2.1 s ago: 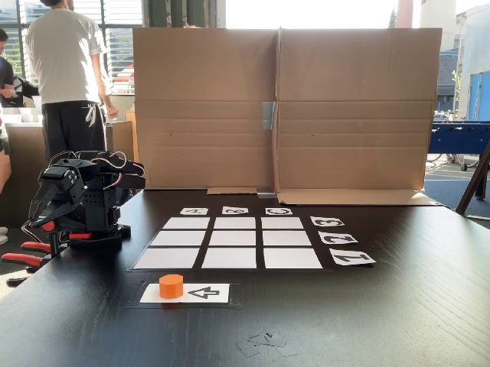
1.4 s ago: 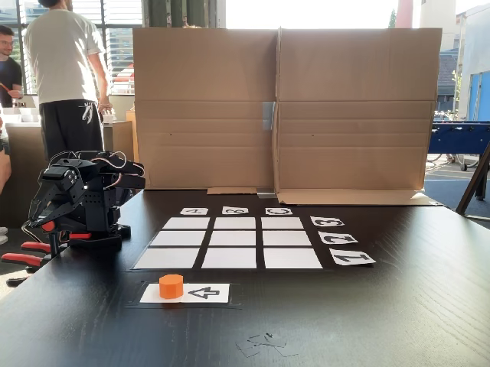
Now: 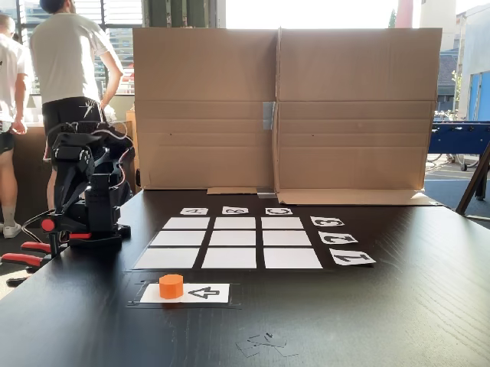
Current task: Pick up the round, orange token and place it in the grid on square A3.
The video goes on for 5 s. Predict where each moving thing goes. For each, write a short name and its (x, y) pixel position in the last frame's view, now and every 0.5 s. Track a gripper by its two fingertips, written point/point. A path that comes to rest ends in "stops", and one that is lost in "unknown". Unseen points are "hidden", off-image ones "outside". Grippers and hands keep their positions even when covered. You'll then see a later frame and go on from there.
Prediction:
orange token: (171, 287) (171, 287) (171, 287) (171, 287) (171, 287) (171, 287) (172, 287) (172, 287) (173, 286) (170, 265) (168, 231)
black robot gripper: (60, 217)/(57, 211) (70, 197)/(68, 191) (86, 194)/(96, 182) (110, 219)/(150, 187) (128, 240)/(186, 203) (136, 259)/(198, 233) (147, 278)/(209, 258) (158, 288)/(206, 280) (158, 289)/(190, 285) (156, 269)/(181, 265) (155, 234)/(180, 228)

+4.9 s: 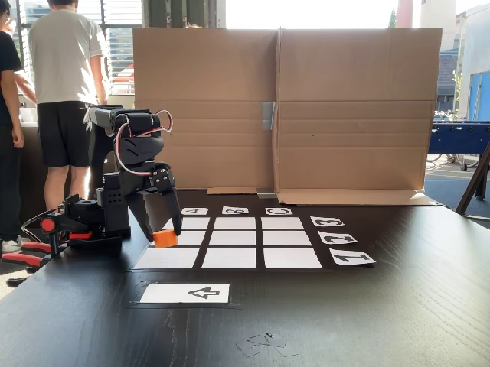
orange token: (165, 239) (176, 202) (189, 189) (190, 195) (187, 205) (185, 215) stops
black robot gripper: (152, 242)/(178, 236) (166, 204)/(189, 197) (186, 190)/(199, 184) (191, 197)/(197, 189) (189, 207)/(193, 199) (187, 217)/(190, 209) (186, 219)/(193, 206) (198, 213)/(212, 183) (228, 177)/(240, 123) (158, 195)/(165, 157) (88, 212)/(90, 191)

